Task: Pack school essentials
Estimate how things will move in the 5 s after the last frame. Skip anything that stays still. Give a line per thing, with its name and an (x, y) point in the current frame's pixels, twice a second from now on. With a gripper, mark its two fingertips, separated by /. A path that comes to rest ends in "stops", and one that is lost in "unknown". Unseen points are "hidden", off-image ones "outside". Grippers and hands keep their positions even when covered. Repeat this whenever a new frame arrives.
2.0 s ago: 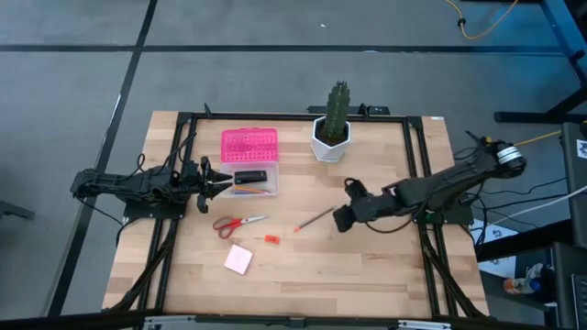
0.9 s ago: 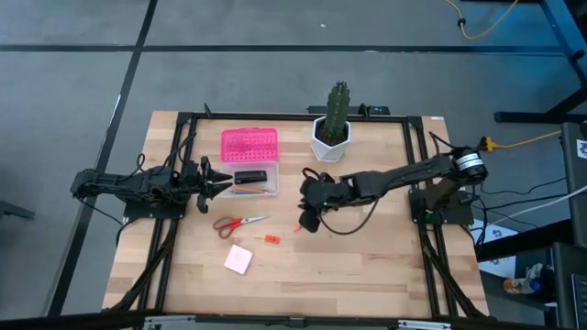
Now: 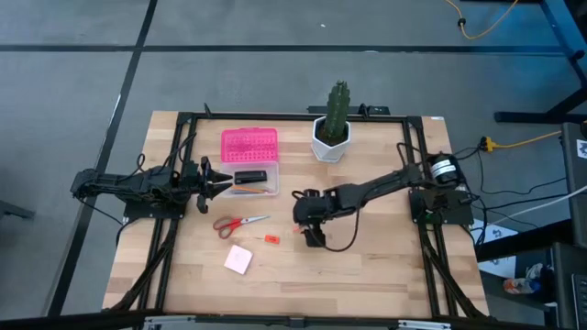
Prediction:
gray pencil with orange cap eraser: (314, 219) (314, 219) hidden hidden (310, 221) hidden hidden (251, 189) stops
robot's right gripper: (302, 234)/(301, 217) (301, 236)/(299, 219) (301, 233)/(299, 223) (299, 227)/(299, 226) (273, 204)/(273, 203) (245, 166)/(246, 165) (236, 166)/(236, 166) (235, 180)/(236, 178) (235, 186)/(236, 179) (233, 186)/(237, 177) (251, 164)/(255, 158)

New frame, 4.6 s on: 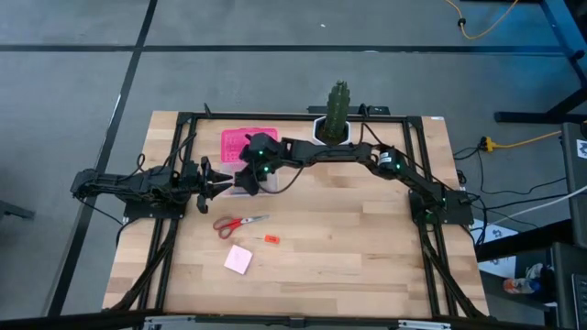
robot's right gripper: (234, 186)/(238, 178) (252, 169)/(256, 163) (255, 199)/(258, 194) (272, 229)/(275, 220) (266, 242)/(269, 227) (268, 245)/(271, 229) (271, 247)/(274, 231) (274, 242)/(277, 231) (273, 238)/(274, 234) (260, 216)/(261, 213) (252, 183)/(254, 179)

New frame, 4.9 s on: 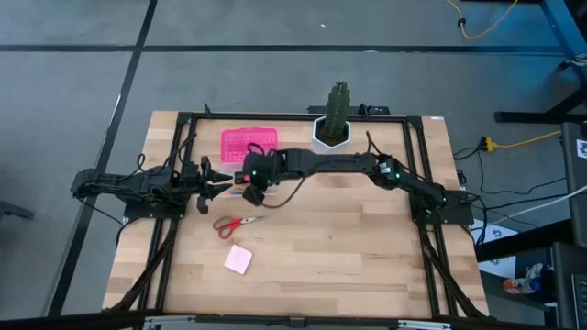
red-handled scissors: (236, 225) (236, 225) (236, 225) (236, 224) (236, 224) (236, 224) (237, 212) (239, 198) (241, 188) stops
robot's right gripper: (252, 183)/(254, 180) (250, 183)/(255, 175) (243, 210)/(245, 201) (241, 228)/(242, 218) (245, 226)/(246, 216) (248, 227)/(248, 223) (251, 217)/(251, 214) (252, 193)/(252, 190) (248, 186)/(248, 184) (248, 187)/(250, 180) (239, 193)/(242, 182)

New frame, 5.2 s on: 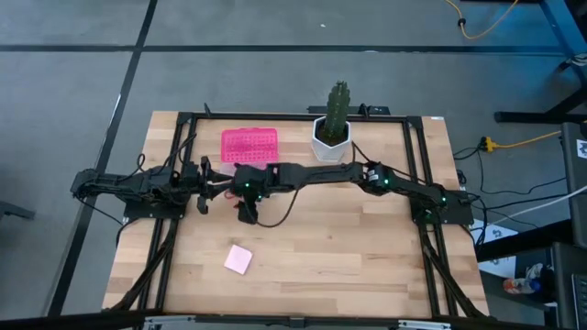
robot's left gripper: (232, 178)/(232, 185) (229, 169)/(230, 176) (220, 152)/(223, 158) (204, 134)/(208, 138) (204, 134)/(208, 138) (204, 134)/(208, 138) (205, 134)/(209, 139) (207, 137)/(211, 141) (212, 144)/(215, 149) (224, 168)/(224, 174) (228, 211)/(227, 217)
robot's right gripper: (234, 206)/(236, 195) (226, 194)/(229, 185) (227, 180)/(231, 171) (227, 191)/(231, 182) (237, 179)/(241, 170) (231, 196)/(233, 187) (236, 191)/(240, 182) (229, 188)/(234, 179) (245, 222)/(247, 213) (262, 251)/(262, 241) (281, 264)/(282, 253)

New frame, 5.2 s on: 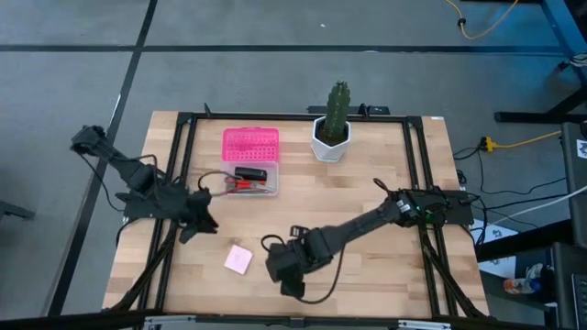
pink sticky note pad: (238, 259) (238, 259) (238, 259) (238, 259) (238, 259) (238, 259) (238, 259) (238, 259) (238, 259) (238, 259) (255, 262)
robot's left gripper: (218, 227)/(217, 232) (209, 244)/(208, 250) (209, 251)/(208, 257) (214, 247)/(212, 254) (224, 259)/(222, 265) (221, 274)/(218, 280) (227, 268)/(224, 275) (238, 272)/(235, 281) (226, 262)/(225, 270) (219, 254)/(219, 261) (233, 256)/(234, 262)
robot's right gripper: (287, 270)/(289, 258) (303, 257)/(312, 247) (260, 298)/(265, 288) (258, 269)/(263, 262) (260, 259)/(266, 252) (261, 252)/(266, 244) (266, 263)/(269, 254) (278, 272)/(281, 263) (276, 275)/(279, 265) (276, 280)/(278, 271) (277, 282)/(280, 272)

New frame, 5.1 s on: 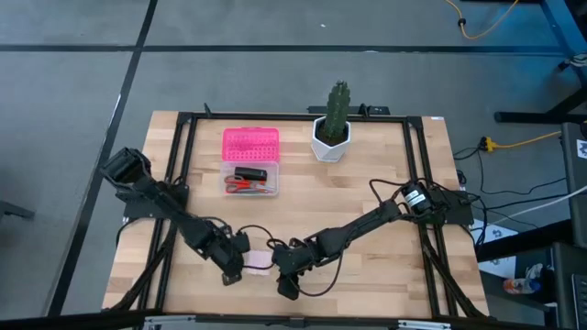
pink sticky note pad: (259, 262) (262, 263) (262, 263) hidden (290, 228) stops
robot's left gripper: (239, 258)/(240, 264) (263, 262)/(264, 268) (270, 265)/(271, 271) (289, 228)/(294, 230) (278, 212)/(283, 216) (264, 217)/(269, 221) (267, 217)/(271, 220) (270, 224)/(274, 227) (274, 225)/(278, 228) stops
robot's right gripper: (278, 282)/(280, 273) (289, 281)/(292, 270) (312, 257)/(317, 245) (314, 250)/(320, 239) (330, 244)/(336, 233) (315, 249)/(315, 237) (299, 248)/(295, 238) (297, 243)/(293, 234) (297, 236)/(293, 227) (295, 235)/(291, 226) (293, 231)/(289, 222)

